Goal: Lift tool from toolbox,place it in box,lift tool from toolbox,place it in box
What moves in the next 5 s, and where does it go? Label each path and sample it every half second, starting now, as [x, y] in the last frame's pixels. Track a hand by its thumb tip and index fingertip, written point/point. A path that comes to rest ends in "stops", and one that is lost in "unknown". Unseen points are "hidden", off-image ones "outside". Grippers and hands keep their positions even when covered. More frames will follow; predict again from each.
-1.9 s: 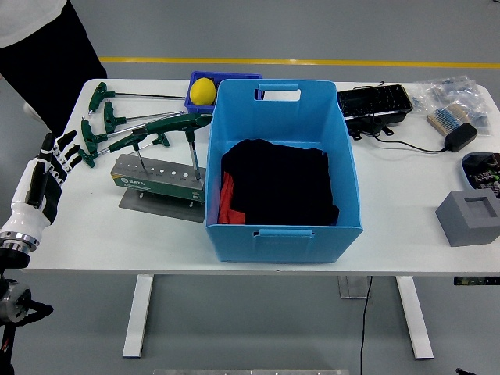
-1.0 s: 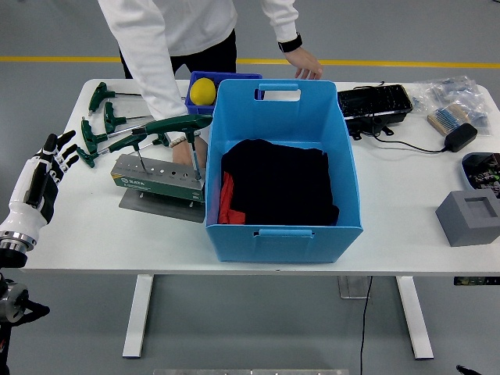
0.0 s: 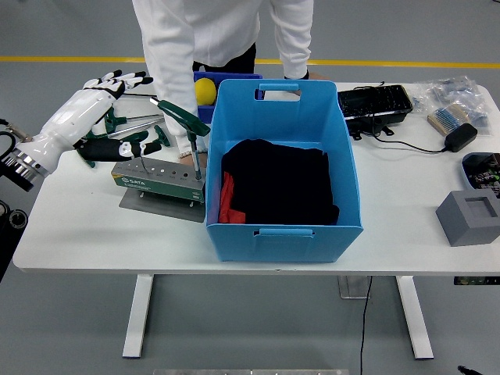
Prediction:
left robot hand: [159, 145]/[152, 80] [183, 154]/[198, 96] [197, 160]/[219, 112] [194, 155]/[204, 117] [193, 154]/[198, 115] [195, 154]/[196, 114] [204, 152]/[196, 114] [210, 152]/[198, 116] [215, 152]/[199, 118] [216, 150]/[200, 117] [215, 145]/[200, 109]

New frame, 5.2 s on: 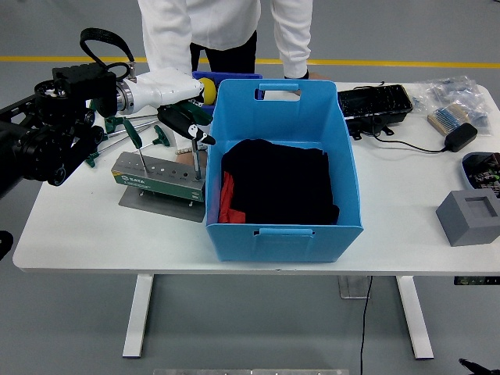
large green T-handle hex key: [191, 130] [192, 124] [192, 113] [193, 89] [210, 50] [268, 93] [285, 146] [279, 167] [282, 179] [276, 174] [273, 169]
left robot hand: [215, 142]/[201, 104] [213, 127]/[203, 92] [213, 111]/[203, 78] [215, 85]/[203, 51] [230, 44]/[217, 9] [289, 86]/[280, 49] [309, 142]/[304, 104] [301, 164]/[298, 129] [298, 178]/[300, 145] [298, 168]/[300, 146] [314, 145]/[315, 127]
right robot hand: [459, 360]/[471, 373] [460, 361]/[471, 373] [460, 363]/[471, 373] [460, 368]/[471, 373] [459, 368]/[471, 373] [460, 363]/[471, 373] [462, 359]/[471, 373] [462, 357]/[471, 373] [462, 356]/[472, 372] [463, 353]/[472, 369] [464, 349]/[473, 365]
human hand on the left: [211, 168]/[202, 180] [211, 168]/[202, 180] [210, 167]/[200, 180] [202, 164]/[190, 173] [179, 161]/[163, 164] [172, 163]/[160, 167] [171, 162]/[160, 168] [172, 162]/[160, 169] outside outside [172, 162]/[160, 169]

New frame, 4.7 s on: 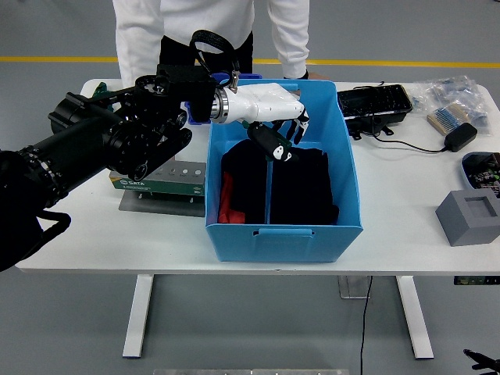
small green T-handle hex key: hidden hidden hidden [136, 148] [136, 148] [136, 148] [136, 148] [136, 148] [141, 144] [155, 116] [188, 67]
left robot hand: [298, 159]/[297, 142] [325, 137]/[327, 116] [289, 118]/[289, 96] [227, 96]/[224, 76] [88, 84]/[83, 86] [82, 124]/[98, 141] [99, 129]/[123, 148] [113, 126]/[140, 144] [126, 114]/[154, 133] [137, 78]/[166, 100] [168, 20]/[195, 59]
right robot hand: [464, 352]/[473, 367] [464, 348]/[473, 363] [464, 352]/[473, 368] [464, 356]/[472, 372] [461, 363]/[472, 373] [459, 367]/[470, 373] [458, 365]/[470, 373] [459, 363]/[471, 373] stops
human hand on the left: outside [172, 162]/[160, 169] [172, 162]/[160, 169] [172, 162]/[160, 169] [173, 162]/[161, 169] [172, 162]/[160, 169] [172, 162]/[160, 169] [172, 162]/[160, 169] [173, 162]/[161, 169] [169, 161]/[157, 166] [160, 155]/[147, 161]

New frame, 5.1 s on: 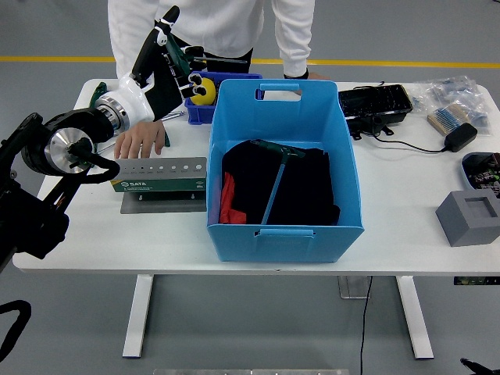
small green T-handle hex key: [195, 57] [196, 55] [204, 51] [226, 73] [253, 129] [277, 158] [292, 199] [288, 213] stops
left robot hand: [176, 8]/[202, 51] [209, 38]/[200, 53] [236, 55]/[205, 49] [252, 83]/[225, 66] [269, 147]/[254, 115] [280, 176]/[284, 141] [280, 184]/[285, 150] [287, 173]/[292, 132] [233, 109]/[219, 72] [114, 106]/[103, 90] [53, 133]/[65, 126]
human hand on the left: [159, 153]/[145, 160] outside outside [79, 9]/[73, 4] outside outside outside outside outside outside outside
human hand on the right: [296, 94]/[314, 95] [283, 82]/[296, 85] [243, 59]/[252, 64] [179, 34]/[187, 41] [117, 46]/[127, 50] [26, 54]/[38, 60] [4, 22]/[12, 28] outside outside outside outside

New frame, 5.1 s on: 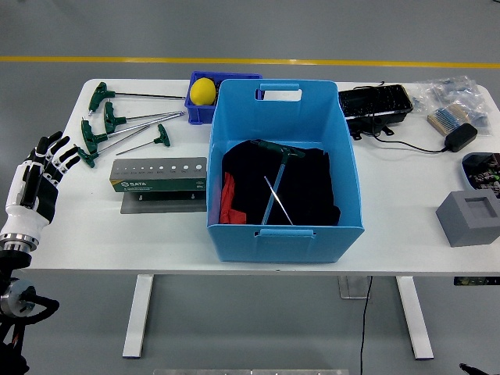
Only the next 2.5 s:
left robot hand: [45, 138]/[62, 134] [46, 125]/[70, 122] [44, 124]/[68, 121] [45, 120]/[70, 115] [47, 116]/[73, 110] [43, 112]/[69, 105]
right robot hand: [460, 365]/[471, 373] [461, 362]/[471, 373] [460, 358]/[470, 373] [459, 359]/[469, 373] [458, 357]/[468, 373] [459, 354]/[466, 370]

